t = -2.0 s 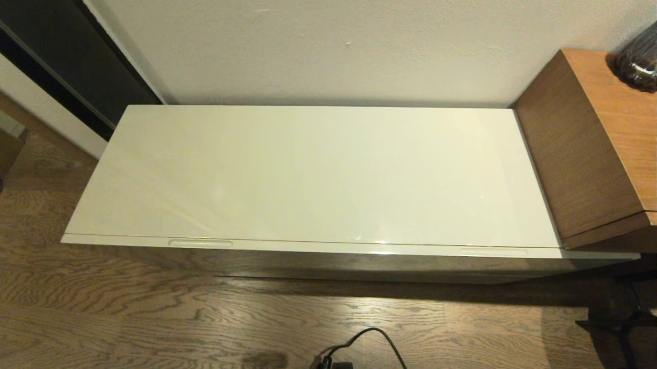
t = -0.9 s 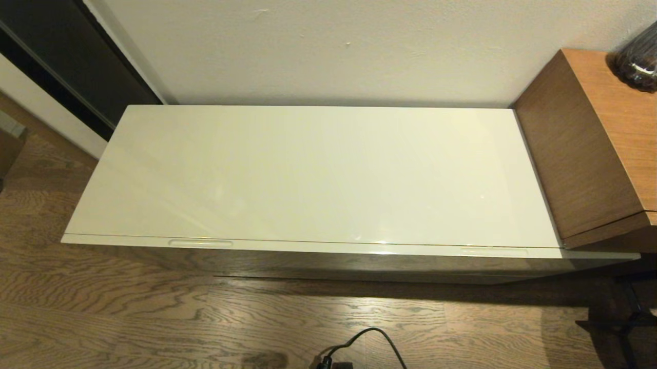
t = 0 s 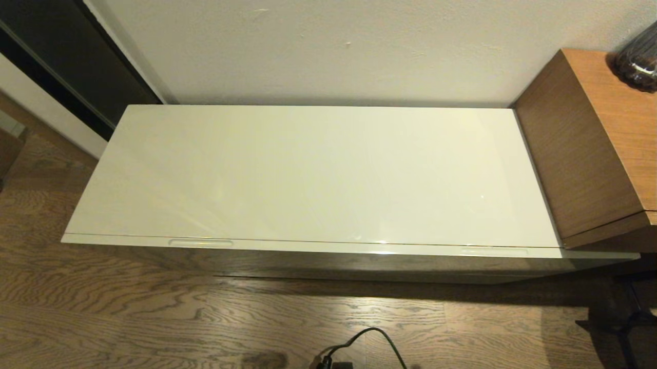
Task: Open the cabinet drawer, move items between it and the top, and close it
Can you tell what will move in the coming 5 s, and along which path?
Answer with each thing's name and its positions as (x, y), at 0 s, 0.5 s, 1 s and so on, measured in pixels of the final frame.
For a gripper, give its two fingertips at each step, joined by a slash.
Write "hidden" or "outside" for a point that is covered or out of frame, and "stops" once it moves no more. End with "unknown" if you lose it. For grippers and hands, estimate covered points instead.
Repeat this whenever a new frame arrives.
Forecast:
white cabinet drawer: (347, 255) (347, 255) (347, 255) (347, 255) (347, 255) (347, 255) (347, 267) (347, 303) (347, 323) stops
patterned tissue pack: hidden hidden hidden hidden hidden hidden (478, 252) (494, 316) (501, 360) stops
wrapped white slippers: hidden hidden hidden hidden hidden hidden hidden (494, 283) (502, 324) stops
robot's right gripper: outside (598, 251)/(599, 251) (512, 247)/(513, 247) (511, 258)/(513, 259) (503, 255)/(504, 256) (500, 257)/(502, 257) (508, 293)/(510, 294) (550, 352)/(552, 353) outside outside outside

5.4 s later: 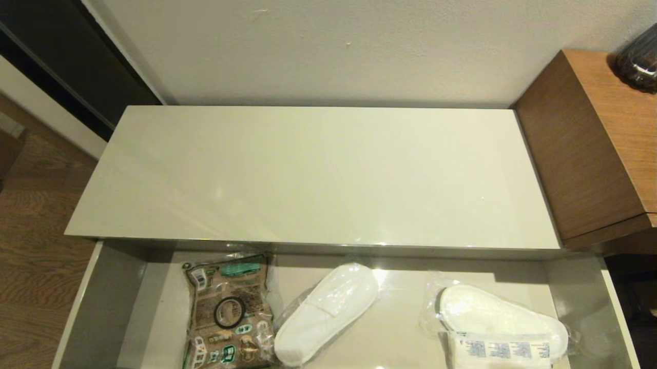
robot's right gripper: outside outside outside outside (547, 367)/(582, 349) (559, 365)/(604, 335) outside/(571, 333) (495, 363)/(532, 322) outside/(529, 341) outside/(530, 342) (478, 360)/(509, 325)

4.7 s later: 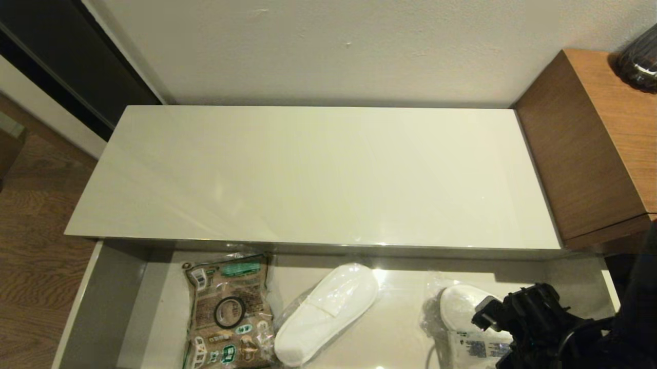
patterned tissue pack: (502, 358) (502, 356) (502, 352) (504, 351) (506, 350) (509, 349) (513, 340) stops
wrapped white slippers: (502, 323) (502, 323) (504, 317) (505, 315) (507, 313) (508, 310) (509, 304) stops
robot's right gripper: outside/(522, 339) (476, 353)/(508, 320) (472, 342)/(505, 311) (469, 332)/(503, 303) (474, 343)/(508, 315) (488, 341)/(502, 328) (503, 322)/(504, 321) (506, 308)/(507, 307) (489, 305)/(511, 288) (494, 330)/(527, 306) (489, 351)/(526, 324)

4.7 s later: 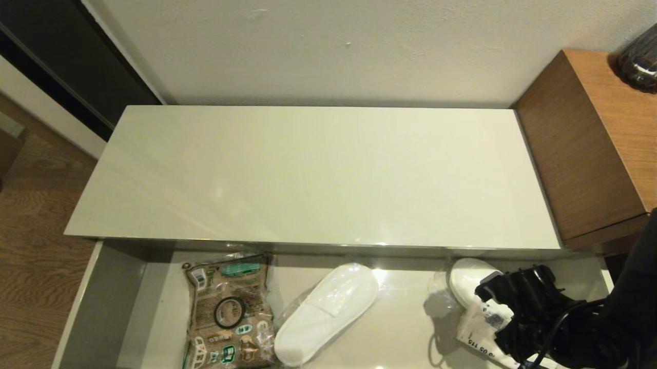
patterned tissue pack: (513, 338) (511, 338) (509, 338) (508, 337) (504, 331) (509, 323) (515, 313) (520, 296) (530, 274) (527, 264) (465, 335)
robot's right gripper: (495, 341)/(531, 314) (478, 349)/(515, 322) (470, 349)/(505, 323) (480, 340)/(495, 328) (498, 329)/(499, 328) (509, 322)/(510, 321) (523, 318)/(524, 317) (537, 308)/(539, 307) (548, 278)/(549, 277) (570, 246)/(572, 245) (558, 197)/(560, 196)

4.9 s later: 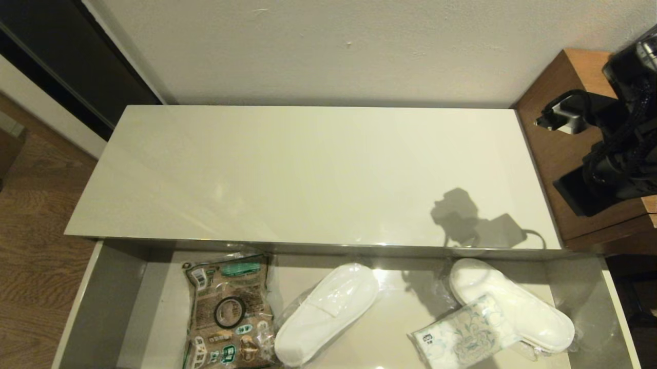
robot's right gripper: (558, 192)/(560, 191) (580, 291)/(581, 289) (557, 356)/(567, 344) (506, 368)/(531, 335) (474, 363)/(506, 329) (468, 361)/(504, 329) (456, 351)/(491, 322) (451, 340)/(482, 310) (464, 335)/(480, 319) (485, 316)/(485, 315) (488, 302)/(496, 294)

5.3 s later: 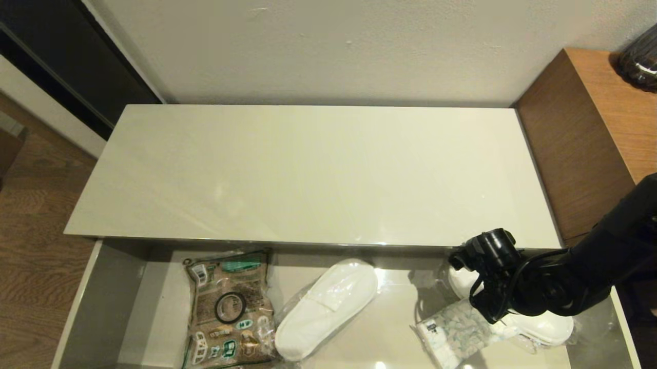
patterned tissue pack: (467, 330) (464, 332) (460, 333) (457, 333) (457, 331) (457, 325) (465, 323) (472, 327) (482, 325) (492, 302) (527, 296)
robot's right gripper: (482, 301)/(501, 285) (480, 320)/(511, 297) (466, 328)/(501, 307) (458, 329)/(488, 304) (466, 320)/(482, 306) (478, 308)/(483, 304) (489, 305)/(494, 300) (499, 303)/(504, 299) (513, 314)/(518, 309) (524, 291)/(529, 287) (563, 284)/(570, 280)

